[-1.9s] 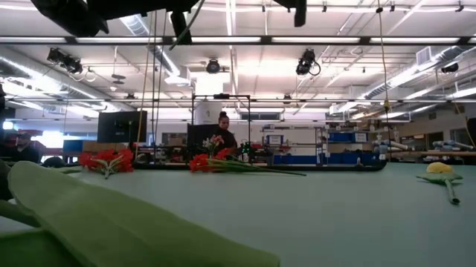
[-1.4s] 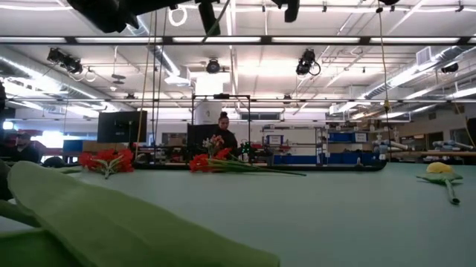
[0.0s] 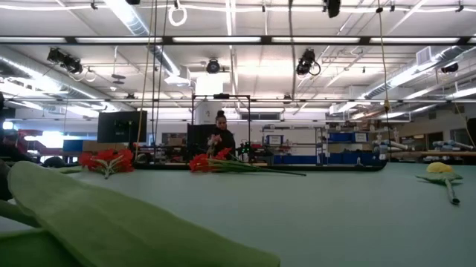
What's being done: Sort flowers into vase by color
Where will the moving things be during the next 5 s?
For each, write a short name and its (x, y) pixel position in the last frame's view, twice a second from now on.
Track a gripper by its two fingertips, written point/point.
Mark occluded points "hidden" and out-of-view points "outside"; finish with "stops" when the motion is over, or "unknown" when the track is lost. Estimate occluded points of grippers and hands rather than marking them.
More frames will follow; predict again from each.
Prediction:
long green flower stem: (290, 15) (359, 19) hidden hidden hidden hidden hidden hidden hidden hidden hidden

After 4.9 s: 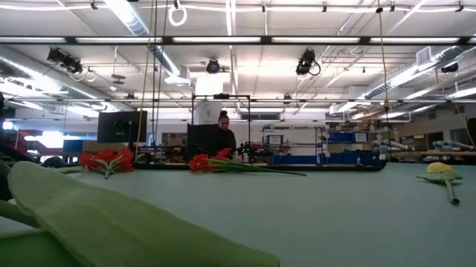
yellow flower with green stem: (443, 177) (443, 177) (443, 177) (443, 177) (443, 177) (443, 177) (443, 177) (445, 177) (429, 166) (384, 110) (361, 46)
robot's right gripper: outside outside outside outside (322, 60)/(335, 74) (389, 130)/(414, 133) (428, 156)/(461, 157) (446, 180)/outside (456, 183)/(458, 184) (373, 114)/(374, 115) (364, 10)/(364, 10)

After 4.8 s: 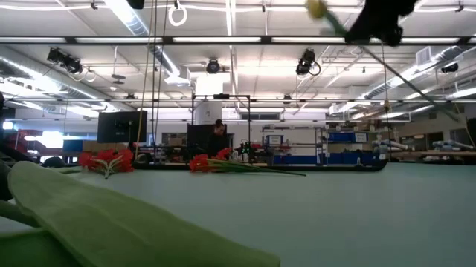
robot's right gripper: (348, 42)/(348, 42) outside outside outside outside outside outside outside outside outside outside

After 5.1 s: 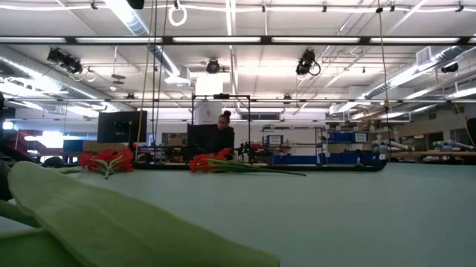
red flower sprig: (232, 165) (232, 165) (232, 165) (232, 165) (232, 165) (234, 164) (238, 164) (241, 164) (222, 60) (216, 13) (216, 14)
robot's left gripper: outside outside outside outside outside outside outside outside (173, 18)/(177, 1) outside outside
robot's right gripper: outside outside (279, 5)/(288, 26) (257, 76)/(266, 93) (243, 127)/(254, 135) (259, 163)/(270, 166) (269, 172)/(278, 174) (274, 166)/(274, 166) (227, 54)/(227, 55) (210, 1)/(210, 2) (209, 1)/(209, 2)

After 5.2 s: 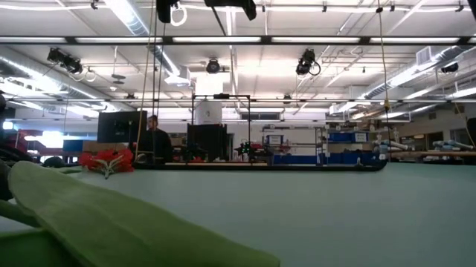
red flower sprig: (216, 15) (197, 19) (177, 20) (167, 19) (158, 19) (144, 21) (135, 24) (125, 18) hidden hidden hidden
robot's left gripper: outside outside outside (181, 4)/(181, 3) (173, 2)/(173, 1) outside outside outside outside outside outside
robot's right gripper: outside/(209, 1) outside outside outside outside outside outside stops

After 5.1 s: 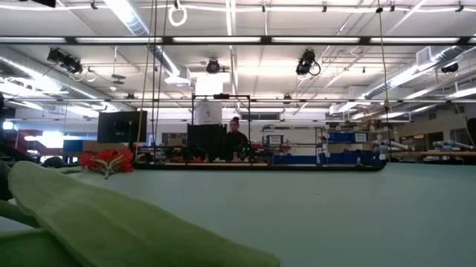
robot's left gripper: outside outside outside outside outside outside outside outside (142, 100)/(158, 92) (123, 150)/(144, 147) (105, 171)/(127, 168)

